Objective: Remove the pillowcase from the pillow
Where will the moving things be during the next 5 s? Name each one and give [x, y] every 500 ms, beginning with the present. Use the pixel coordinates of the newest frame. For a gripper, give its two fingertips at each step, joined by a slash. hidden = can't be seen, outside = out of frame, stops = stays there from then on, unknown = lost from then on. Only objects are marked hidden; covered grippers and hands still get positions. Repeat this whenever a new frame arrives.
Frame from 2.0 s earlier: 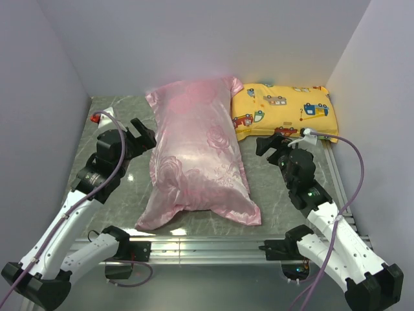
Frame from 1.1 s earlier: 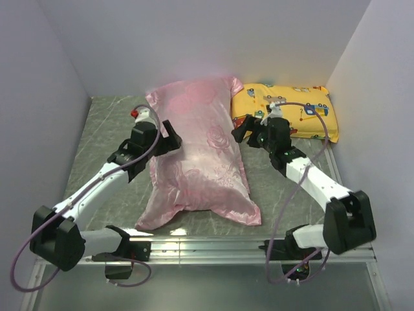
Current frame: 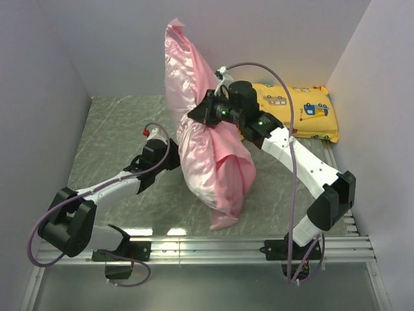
pink satin pillowcase: [207, 133] [206, 158] [202, 165] [185, 167] [183, 164] [180, 150] [178, 149] [177, 149] [177, 149] [177, 149] [179, 145]
robot's left gripper: [183, 158]/[189, 155] [157, 153]/[170, 143] [148, 138]/[167, 126] [151, 139]/[154, 137] [149, 146]/[149, 146] [145, 162]/[147, 160] [154, 138]/[172, 131] [202, 158]/[224, 166] [207, 160]/[228, 170] [204, 153]/[205, 154] [168, 142]/[168, 142]
robot's right gripper: [189, 114]/[189, 114] [183, 142]/[183, 142] [165, 159]/[174, 155] [196, 162]/[210, 159] [208, 179]/[209, 179] [209, 131]/[214, 132] [217, 118]/[233, 121] [248, 146]/[264, 150] [244, 165]/[258, 169] [245, 168]/[245, 168] [259, 163]/[259, 163]

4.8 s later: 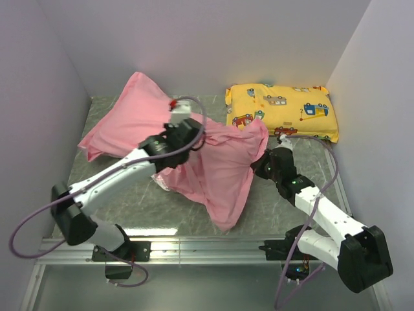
pink satin pillowcase: [179, 145] [179, 145] [179, 146] [175, 144] [171, 142] stops
robot's left gripper: [178, 137]/[178, 137] [179, 148]/[179, 148] [187, 146]/[187, 146] [187, 144]/[187, 144] [177, 141]/[177, 141] [180, 143]/[181, 143] [168, 141]/[182, 136] [172, 134]/[191, 132] [178, 129]/[197, 128] [217, 137]/[239, 142] [213, 158]/[235, 163]
robot's right gripper: [252, 165]/[252, 165] [252, 159]/[256, 160] [211, 143]/[225, 144] [235, 157]/[239, 157] [259, 171]/[259, 171] [242, 178]/[242, 178] [242, 176]/[242, 176] stops

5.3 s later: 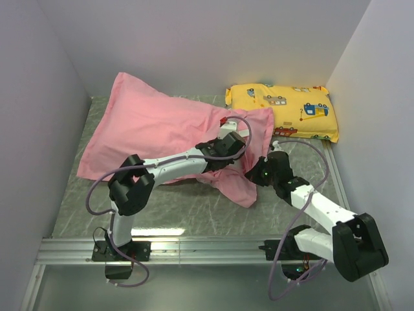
pink satin pillowcase: [173, 139] [172, 136] [178, 130] [178, 134] [177, 139] [177, 142] [175, 144] [173, 146] [153, 159] [157, 158] [154, 161]
white pillow: [177, 141] [175, 138] [179, 130] [178, 135] [178, 140] [178, 144] [179, 145] [183, 149] [177, 156] [173, 150] [170, 155]
robot's left gripper: [225, 155]/[225, 155] [221, 148]/[221, 148] [216, 137]/[216, 137] [214, 131]/[214, 131] [204, 146]/[204, 146] [209, 153]/[209, 153] [211, 156]/[211, 156] [199, 153]/[199, 153] [205, 134]/[205, 134] [184, 122]/[184, 122] [206, 132]/[206, 132]
robot's right gripper: [245, 175]/[245, 175] [233, 179]/[233, 179] [235, 185]/[235, 185] [231, 180]/[231, 180] [238, 162]/[238, 162] [237, 158]/[248, 159] [239, 153]/[243, 153] [256, 143]/[256, 143] [207, 156]/[212, 158] [226, 149]/[233, 152] [249, 143]/[260, 147]

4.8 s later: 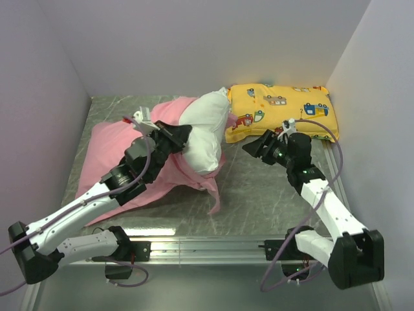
pink satin pillowcase: [153, 157] [157, 168] [156, 169] [155, 169] [155, 169] [159, 165] [165, 164] [166, 164] [165, 163] [162, 159] [159, 153]
white pillow: [169, 150] [173, 166] [173, 167] [173, 167] [173, 167] [183, 163] [190, 164] [191, 165] [191, 165] [195, 163] [198, 161]
robot's left gripper: [189, 125]/[189, 125] [223, 155]/[229, 154] [201, 151]/[216, 147] [176, 147]/[195, 142] [189, 128]/[205, 127] [182, 121]/[182, 121] [162, 119]/[164, 118] [167, 138]/[185, 137] [179, 175]/[183, 175] [143, 157]/[143, 157] [134, 154]/[134, 154]
robot's right gripper: [243, 146]/[253, 151] [244, 147]/[256, 149] [233, 160]/[247, 161] [232, 166]/[232, 166] [235, 167]/[235, 167] [245, 164]/[245, 164] [254, 164]/[254, 164] [256, 166]/[256, 166] [255, 164]/[255, 164] [271, 151]/[271, 151] [251, 155]/[263, 155]

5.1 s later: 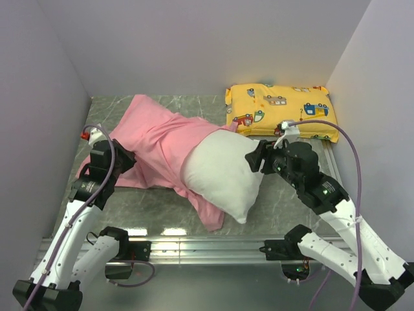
pink satin pillowcase: [157, 152] [153, 150] [155, 155] [165, 182] [180, 176] [175, 163] [180, 158] [179, 157] [182, 156] [186, 155] [182, 152]
white pillow: [197, 162] [201, 167] [199, 170] [189, 187] [198, 187] [196, 180] [207, 178] [211, 178] stops
robot's left gripper: [133, 153]/[133, 153] [134, 153]/[134, 153] [130, 152]/[130, 152] [146, 114]/[151, 112] [164, 121]/[182, 118] [174, 162]/[193, 164] [148, 146]/[148, 146] [143, 150]/[143, 150] [156, 149]/[156, 149] [158, 140]/[162, 138] [188, 150]/[210, 153]
robot's right gripper: [245, 155]/[260, 154] [196, 192]/[211, 178] [201, 184]/[201, 184] [223, 149]/[223, 149] [226, 167]/[226, 167] [227, 157]/[227, 157] [235, 153]/[235, 153] [241, 145]/[251, 148] [231, 145]/[247, 145] [228, 178]/[232, 178] [231, 174]/[231, 174]

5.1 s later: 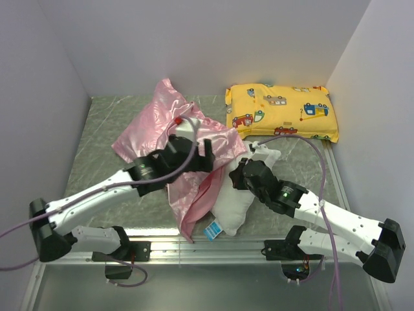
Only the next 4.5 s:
pink satin pillowcase: [182, 152] [174, 145] [164, 159] [173, 162] [168, 164] [164, 170] [175, 171] [181, 152] [185, 144] [189, 143]
white pillow: [212, 176] [214, 170] [216, 171] [224, 176] [224, 176] [220, 171] [231, 175] [240, 162] [242, 161] [246, 164]
robot's left gripper: [191, 153]/[213, 156] [187, 150]/[188, 150] [146, 144]/[146, 144] [160, 150]/[160, 150] [151, 144]/[151, 144] [136, 145]/[136, 145] [149, 120]/[165, 114] [143, 145]/[160, 141] [144, 166]/[162, 161] [158, 160]/[164, 156]
robot's right gripper: [231, 174]/[231, 174] [237, 171]/[237, 171] [263, 162]/[263, 162] [222, 163]/[238, 158] [203, 170]/[203, 170] [229, 164]/[229, 164] [226, 163]/[226, 163] [232, 138]/[232, 138] stops

